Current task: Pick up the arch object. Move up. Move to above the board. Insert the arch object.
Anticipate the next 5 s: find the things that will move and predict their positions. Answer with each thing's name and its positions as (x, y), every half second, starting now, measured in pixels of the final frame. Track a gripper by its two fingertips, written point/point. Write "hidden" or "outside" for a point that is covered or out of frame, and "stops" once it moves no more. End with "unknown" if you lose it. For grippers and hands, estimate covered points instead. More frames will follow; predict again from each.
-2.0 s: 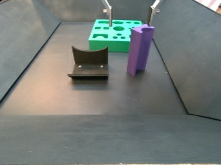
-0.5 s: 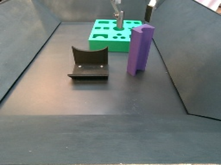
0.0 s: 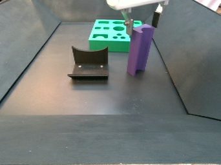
purple arch block: (140, 49) (141, 49) (140, 48) (141, 44) (141, 39) (141, 32) (138, 22) (135, 12) (133, 6) hidden hidden
gripper: (131, 34)/(153, 28) (131, 45)/(151, 38) (136, 42)/(145, 39) (136, 43)/(145, 39) (134, 39)/(143, 36) (137, 25)/(147, 22) (137, 2)/(147, 1) outside outside outside outside

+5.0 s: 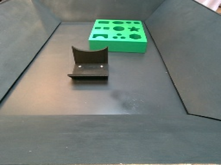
purple arch block: hidden hidden hidden hidden (125, 2) (120, 8) (116, 11) (111, 11) (106, 15) (99, 17) (98, 18)
gripper: outside outside outside outside outside outside outside outside (100, 2)/(110, 2) (93, 4)/(103, 4) (92, 6)/(102, 6)

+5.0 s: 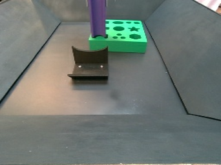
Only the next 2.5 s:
purple arch block: (98, 18) (99, 18) (99, 18) (99, 18) (99, 20) (98, 25)
gripper: (92, 6)/(102, 6) (93, 6)/(103, 6) (94, 6)/(104, 6) (93, 7)/(104, 7) (93, 11)/(103, 11) (94, 20)/(103, 20)

